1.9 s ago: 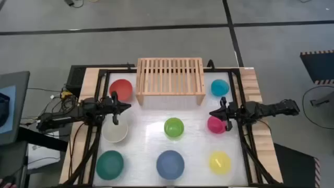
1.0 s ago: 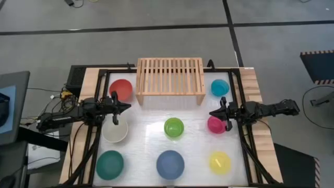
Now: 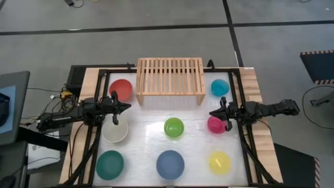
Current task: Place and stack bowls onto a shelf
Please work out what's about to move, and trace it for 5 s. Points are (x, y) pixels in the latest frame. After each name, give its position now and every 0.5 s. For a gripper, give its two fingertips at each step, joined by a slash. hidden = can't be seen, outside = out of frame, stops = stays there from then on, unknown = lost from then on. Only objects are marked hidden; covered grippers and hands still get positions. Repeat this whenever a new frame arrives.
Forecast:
translucent cyan bowl: (220, 88) (220, 88) (220, 88) (220, 88) (220, 88) (220, 88) (220, 88) (220, 88) (220, 88) (220, 88) (211, 78)
robot's left gripper: (131, 106)/(131, 106) (130, 100)/(130, 100) (130, 98)/(130, 98) (138, 96)/(138, 96) (141, 87)/(143, 92) (145, 84)/(147, 89) (146, 78)/(149, 82) (151, 79)/(154, 82) (151, 78)/(154, 81) (151, 78)/(154, 81) (153, 81)/(155, 84)
robot's right gripper: (209, 114)/(209, 113) (209, 113)/(209, 112) (214, 96)/(214, 96) (210, 90)/(210, 90) (207, 87)/(209, 86) (213, 90)/(217, 90) (221, 88)/(225, 88) (224, 85)/(228, 86) (228, 91)/(232, 93) (226, 93)/(227, 94) (227, 81)/(227, 81)

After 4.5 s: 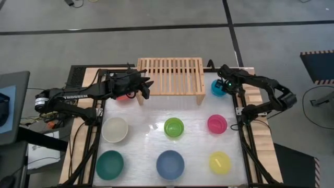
translucent cyan bowl: (220, 88) (211, 78) (201, 67) (195, 67) (191, 73) stops
translucent lime green bowl: (174, 127) (174, 127) (174, 127) (174, 127) (174, 127) (174, 127) (174, 127) (173, 127) (173, 123) (176, 111) (178, 100)
robot's left gripper: (151, 78)/(154, 81) (153, 81)/(155, 84) (153, 83)/(156, 86) (154, 86)/(157, 89) (154, 88)/(156, 91) (154, 89)/(156, 93) (160, 112)/(162, 116) (165, 122)/(167, 126) (166, 122)/(167, 123) (174, 115)/(174, 115) (177, 89)/(177, 89)
robot's right gripper: (226, 93)/(227, 94) (227, 81)/(227, 81) (214, 57)/(214, 57) (199, 70)/(200, 70) (199, 70)/(201, 70) (199, 67)/(204, 67) (210, 80)/(216, 79) (205, 94)/(210, 92) (204, 95)/(210, 93) (194, 97)/(198, 94) (188, 94)/(192, 91)

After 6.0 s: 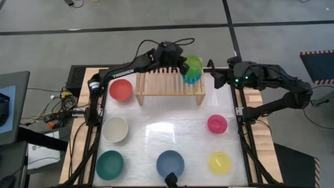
translucent lime green bowl: (192, 66) (192, 70) (190, 73) stops
translucent pink bowl: (217, 124) (217, 124) (217, 124) (217, 124) (217, 124) (217, 124) (217, 124) (216, 124) (213, 121) (209, 119) (204, 105)
robot's left gripper: (187, 59)/(187, 59) (188, 63)/(188, 63) (185, 59)/(189, 63) (179, 59)/(182, 62) (181, 54)/(185, 57) (182, 64)/(185, 67) (183, 58)/(186, 61) (189, 71)/(191, 75) (180, 67)/(183, 71) (178, 51)/(180, 55) (174, 80)/(175, 83)
robot's right gripper: (210, 74)/(215, 72) (212, 73)/(217, 72) (217, 74)/(222, 72) (213, 83)/(219, 82) (214, 82)/(219, 81) (213, 82)/(219, 80) (214, 93)/(220, 91) (217, 117)/(222, 115) (218, 121)/(222, 118) (217, 122)/(217, 122) (211, 102)/(212, 102)

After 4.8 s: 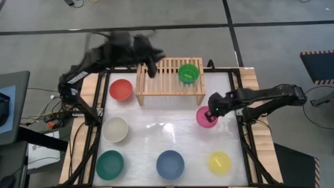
translucent pink bowl: (207, 117) (200, 88) (190, 68) (188, 72) stops
translucent yellow bowl: (220, 162) (220, 162) (220, 162) (220, 162) (220, 162) (220, 162) (220, 162) (220, 162) (220, 162) (218, 157) (215, 148)
robot's left gripper: (167, 56)/(169, 59) (164, 85)/(165, 87) (155, 93)/(156, 95) (154, 94)/(156, 97) (154, 94)/(156, 97) (154, 92)/(156, 97) (156, 90)/(158, 95) (165, 93)/(167, 98) stops
robot's right gripper: (212, 114)/(212, 113) (205, 83)/(205, 83) (195, 65)/(195, 65) (192, 66)/(197, 63) (195, 63)/(201, 60) (196, 76)/(202, 72) (204, 105)/(209, 101) (214, 131)/(219, 127) (218, 150)/(222, 145) (220, 154)/(222, 149) (221, 139)/(221, 139)

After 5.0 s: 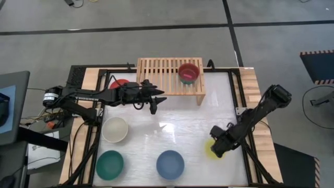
translucent yellow bowl: (215, 148) (206, 126) (195, 96) (193, 74) (191, 67) (189, 67) (188, 65) (189, 63) (190, 66) (190, 70) (189, 71)
robot's left gripper: (165, 92)/(167, 98) (171, 90)/(173, 95) (177, 84)/(179, 89) (175, 77)/(179, 82) (176, 65)/(180, 70) (177, 63)/(180, 67) (178, 59)/(182, 63) (181, 60)/(181, 60) (181, 60)/(182, 61) (182, 62)/(183, 63) (181, 61)/(183, 65)
robot's right gripper: (221, 139)/(221, 139) (213, 119)/(213, 119) (205, 90)/(205, 90) (204, 70)/(205, 70) (205, 62)/(206, 62) (200, 62)/(201, 62) (200, 60)/(200, 60) (201, 60)/(202, 59) (200, 61)/(201, 60) (198, 63)/(199, 62) (198, 60)/(198, 60)

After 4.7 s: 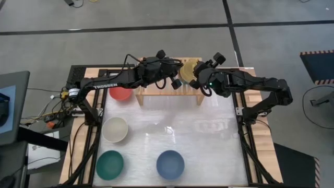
robot's left gripper: (183, 64)/(183, 64) (180, 60)/(183, 65) (181, 63)/(181, 63) (176, 60)/(176, 60) (180, 60)/(180, 60) (183, 64)/(183, 65) (178, 59)/(182, 63) (154, 66)/(158, 70) (121, 80)/(125, 81) (124, 91)/(127, 93) (122, 119)/(123, 124)
robot's right gripper: (198, 62)/(198, 61) (198, 60)/(198, 60) (195, 60)/(196, 59) (198, 57)/(208, 51) (211, 47)/(221, 43) (213, 53)/(223, 49) (200, 64)/(209, 59) (196, 72)/(204, 68) (196, 78)/(204, 74) (191, 91)/(198, 87) (193, 110)/(199, 106)

